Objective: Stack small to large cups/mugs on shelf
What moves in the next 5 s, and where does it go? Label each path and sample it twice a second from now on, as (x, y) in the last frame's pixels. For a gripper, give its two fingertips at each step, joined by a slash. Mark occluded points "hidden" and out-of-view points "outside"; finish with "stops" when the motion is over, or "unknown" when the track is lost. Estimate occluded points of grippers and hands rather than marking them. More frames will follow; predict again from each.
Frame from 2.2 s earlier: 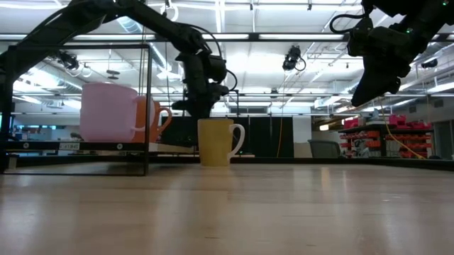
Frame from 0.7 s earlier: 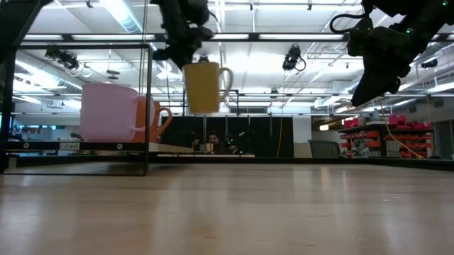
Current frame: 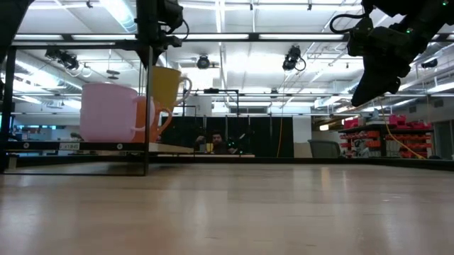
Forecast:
yellow mug with white handle: (165, 90) (167, 100) (167, 113) (168, 112) (165, 117) (162, 121) (159, 123) stops
robot's left gripper: (150, 74)/(151, 74) (154, 84)/(155, 83) (155, 96)/(155, 96) (155, 96)/(156, 96) (154, 101)/(154, 101) (144, 107)/(144, 107) (145, 108)/(145, 108) (141, 109)/(142, 109) stops

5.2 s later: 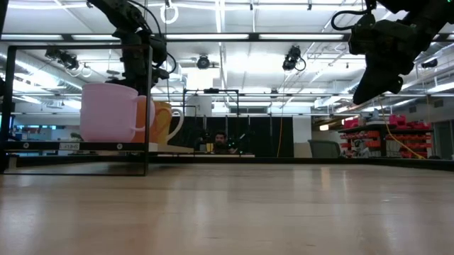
robot's left gripper: (139, 109)/(144, 109) (138, 105)/(144, 104) (135, 68)/(141, 65) (136, 50)/(140, 47) (140, 48)/(144, 45) (143, 45)/(147, 42) outside outside outside outside outside
robot's right gripper: (356, 101)/(356, 104) (356, 101)/(356, 104) (355, 101)/(356, 104) (345, 92)/(346, 96) (345, 92)/(346, 96) (344, 91)/(346, 96) (324, 21)/(323, 28) outside outside outside outside

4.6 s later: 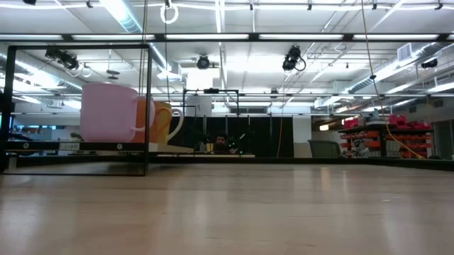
robot's left gripper: outside outside outside (82, 5)/outside (96, 21)/(94, 13) (111, 37)/(109, 30) (121, 62)/(121, 58) (118, 74)/(120, 71) (118, 75)/(120, 73) (120, 67)/(121, 63) (123, 62)/(124, 59)

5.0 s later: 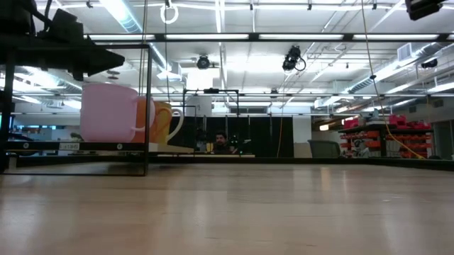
robot's left gripper: (123, 62)/(124, 59) (121, 80)/(124, 78) stops
robot's right gripper: outside outside outside outside outside outside outside/(377, 8) (375, 24)/(368, 32) (372, 26)/(370, 28) stops

